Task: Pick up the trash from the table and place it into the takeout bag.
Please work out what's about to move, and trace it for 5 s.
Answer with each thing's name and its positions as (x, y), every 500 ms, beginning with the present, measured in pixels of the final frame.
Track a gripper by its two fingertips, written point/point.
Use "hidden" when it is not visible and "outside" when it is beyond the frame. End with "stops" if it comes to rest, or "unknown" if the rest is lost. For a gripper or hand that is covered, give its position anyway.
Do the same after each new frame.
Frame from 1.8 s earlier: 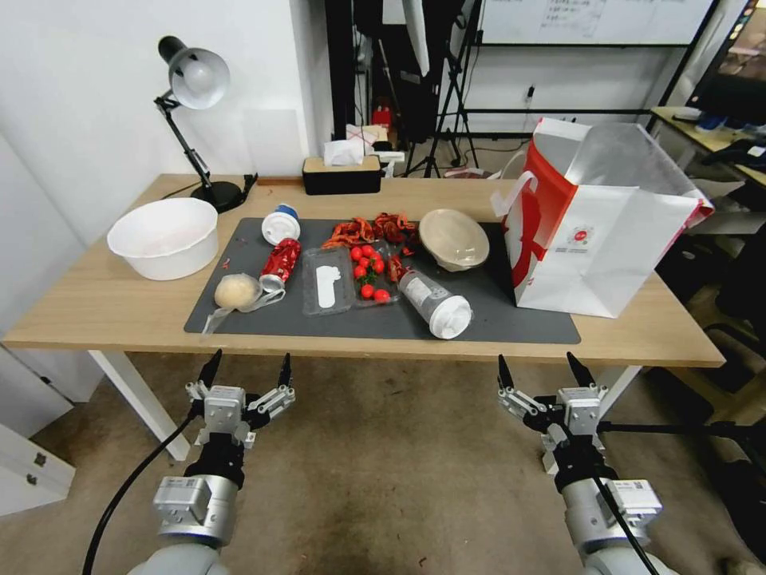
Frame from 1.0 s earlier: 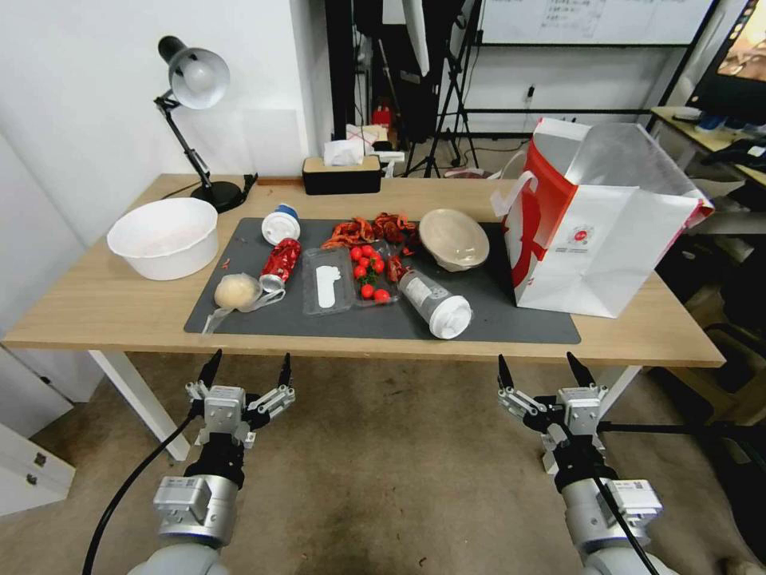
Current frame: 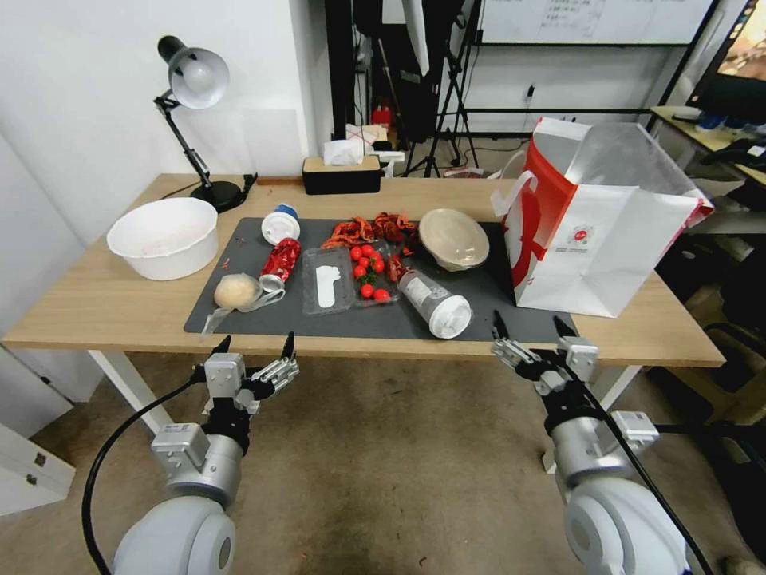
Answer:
clear plastic cup with white lid: (434, 303) (434, 303) (434, 302) (439, 287) (464, 250) (553, 183) (625, 133) hidden hidden hidden hidden
robot's left gripper: (232, 338)/(292, 334) (223, 341)/(283, 336) stops
robot's right gripper: (551, 314)/(494, 309) (485, 296)/(439, 299) (466, 302)/(423, 304) (456, 303)/(425, 304) (470, 278)/(437, 280) (604, 125)/(567, 115) (651, 148)/(612, 132) (661, 154)/(606, 131) (620, 118)/(572, 100) (559, 177)/(502, 186) (544, 346)/(480, 350)

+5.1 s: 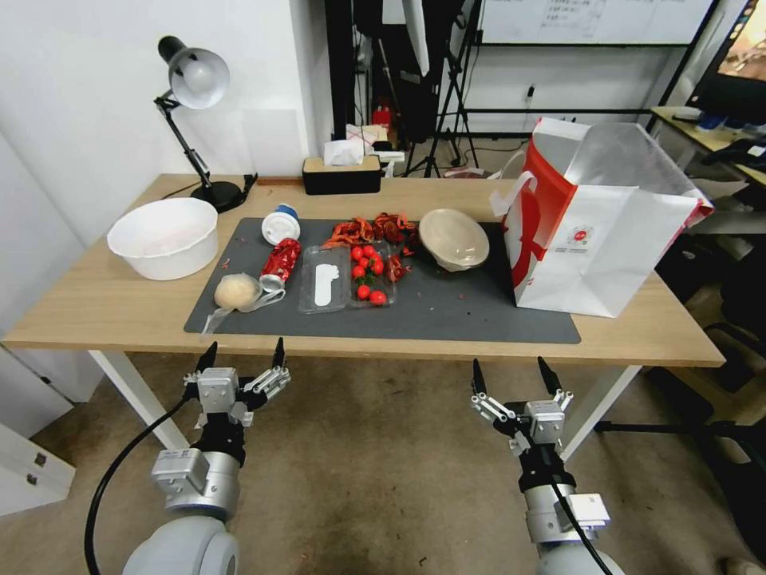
beige paper bowl: (454, 240) (454, 240) (454, 240) (454, 240) (454, 240) (449, 235) (450, 236) (463, 186) (516, 85) hidden hidden
robot's right gripper: (541, 355)/(478, 358) (543, 335)/(486, 329) (500, 291)/(467, 267) (499, 271)/(472, 244) (488, 267)/(468, 245) (472, 265)/(465, 258) (471, 262)/(471, 262) (486, 214)/(486, 214) (534, 143)/(534, 143) (661, 114)/(660, 114) (649, 150)/(635, 145)

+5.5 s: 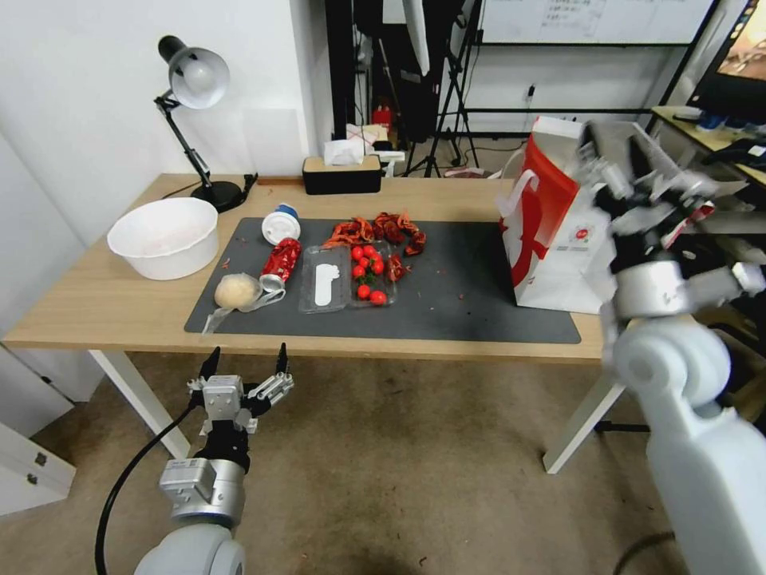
bun in plastic wrap: (239, 295) (239, 295) (239, 295) (239, 295) (239, 295) (239, 295) (239, 295) (240, 293) (255, 276) (287, 239) (350, 199)
robot's left gripper: (222, 349)/(284, 345) (223, 348)/(285, 345) (224, 350)/(285, 347) (225, 350)/(286, 346) (228, 329)/(286, 332) (214, 284)/(267, 291) (212, 282)/(261, 290) (220, 288)/(253, 293) (232, 286)/(240, 287) (261, 240)/(264, 241) (344, 198)/(346, 199)
robot's right gripper: (642, 134)/(602, 119) (561, 245)/(498, 255) (579, 324)/(515, 324) (573, 360)/(512, 357) (576, 359)/(514, 354) (575, 358)/(513, 353) (574, 357)/(513, 352) (573, 358)/(512, 353) (571, 359)/(511, 353) (573, 358)/(512, 352) (573, 353)/(512, 347)

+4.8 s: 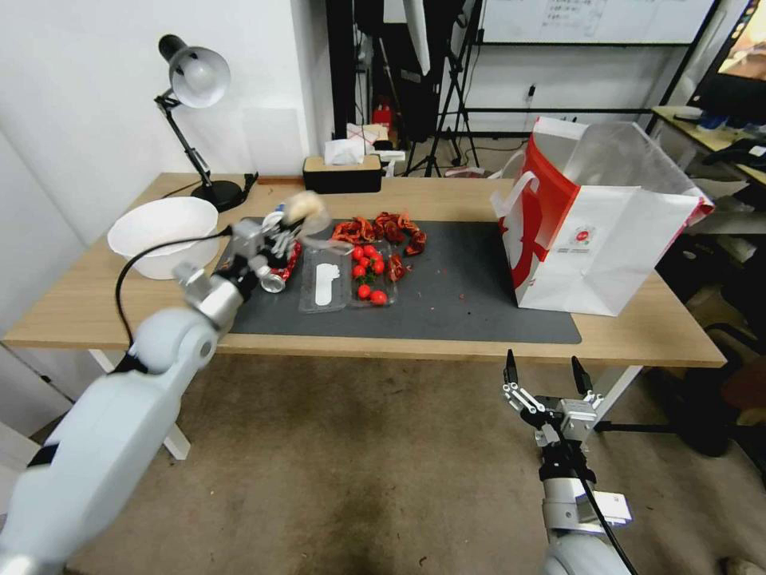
bun in plastic wrap: (306, 217) (417, 172) (527, 128) (578, 129) (630, 129) (615, 182) hidden hidden hidden hidden hidden
robot's left gripper: (312, 207)/(314, 208) (422, 167)/(424, 168) (516, 123)/(519, 124) (591, 110)/(594, 112) (623, 125)/(626, 127) (600, 127)/(625, 144) (571, 98)/(620, 127) (454, 118)/(497, 139) (393, 148)/(433, 166) (318, 189)/(358, 204) (263, 234)/(309, 246)

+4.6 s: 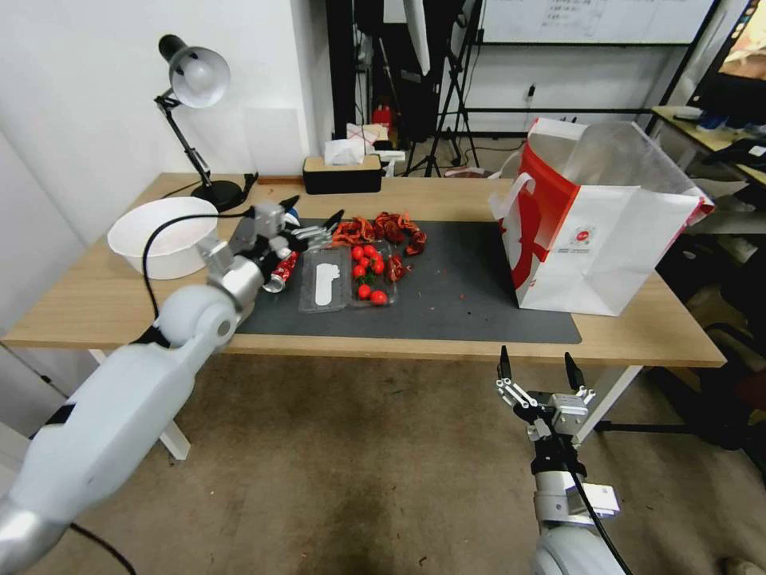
crushed red soda can: (280, 265) (280, 265) (280, 265) (280, 265) (280, 265) (280, 265) (280, 265) (280, 265) (281, 262) (284, 250) (288, 238)
robot's left gripper: (300, 197)/(342, 211) (255, 244)/(302, 255) (210, 278)/(261, 285) (196, 311)/(249, 316) (192, 333)/(246, 337) (210, 319)/(263, 325) (239, 296)/(288, 300) (255, 285)/(299, 288) (246, 279)/(290, 280) (259, 275)/(282, 276) (265, 259)/(288, 262)

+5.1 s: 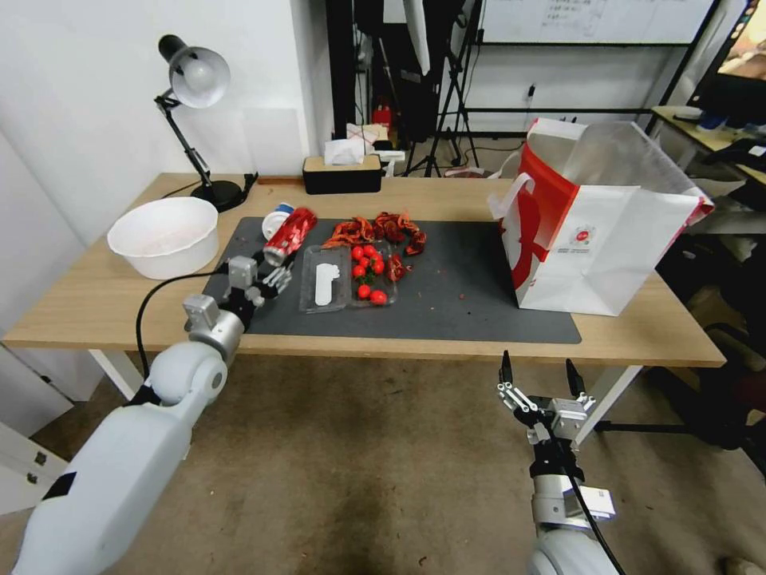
crushed red soda can: (288, 236) (349, 194) (440, 143) (534, 119) (619, 119) hidden hidden hidden hidden hidden hidden
robot's left gripper: (270, 249)/(293, 253) (326, 206)/(347, 214) (417, 152)/(438, 163) (508, 120)/(531, 134) (583, 131)/(608, 148) (565, 130)/(608, 161) (491, 122)/(534, 148) (379, 160)/(418, 179) (328, 188)/(367, 204) (279, 219)/(320, 231) (239, 263)/(285, 275)

